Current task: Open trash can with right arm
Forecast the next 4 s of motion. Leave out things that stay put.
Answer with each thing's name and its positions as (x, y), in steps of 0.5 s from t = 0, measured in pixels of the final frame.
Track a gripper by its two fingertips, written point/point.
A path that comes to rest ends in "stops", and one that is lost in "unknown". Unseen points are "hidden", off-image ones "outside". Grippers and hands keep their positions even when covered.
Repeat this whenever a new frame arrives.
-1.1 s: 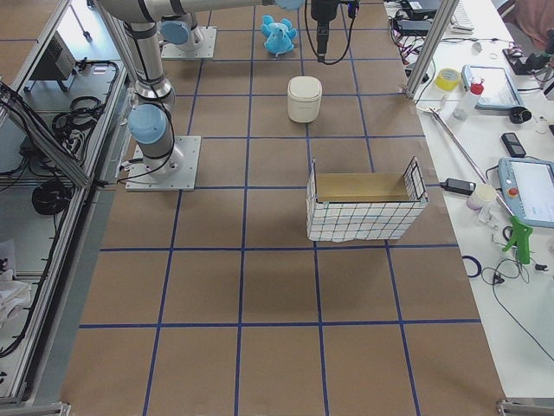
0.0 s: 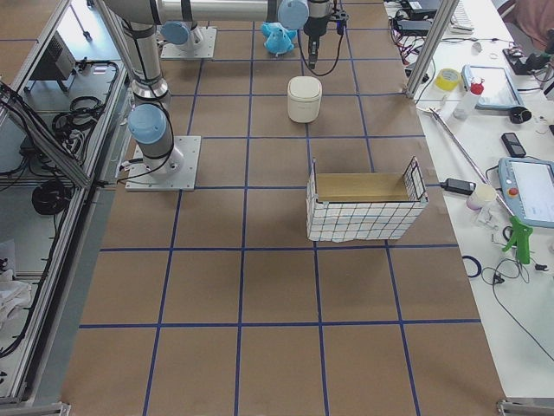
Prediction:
cream trash can lid: (305, 86) (305, 86) (305, 86) (305, 86) (305, 86) (305, 86) (305, 84) (305, 78) (306, 72)
black robot gripper: (312, 69)/(312, 68) (309, 82)/(309, 80) (307, 93)/(307, 91) (308, 83)/(308, 81) (310, 74)/(310, 72) (311, 65)/(311, 63) (313, 58)/(313, 56) stops

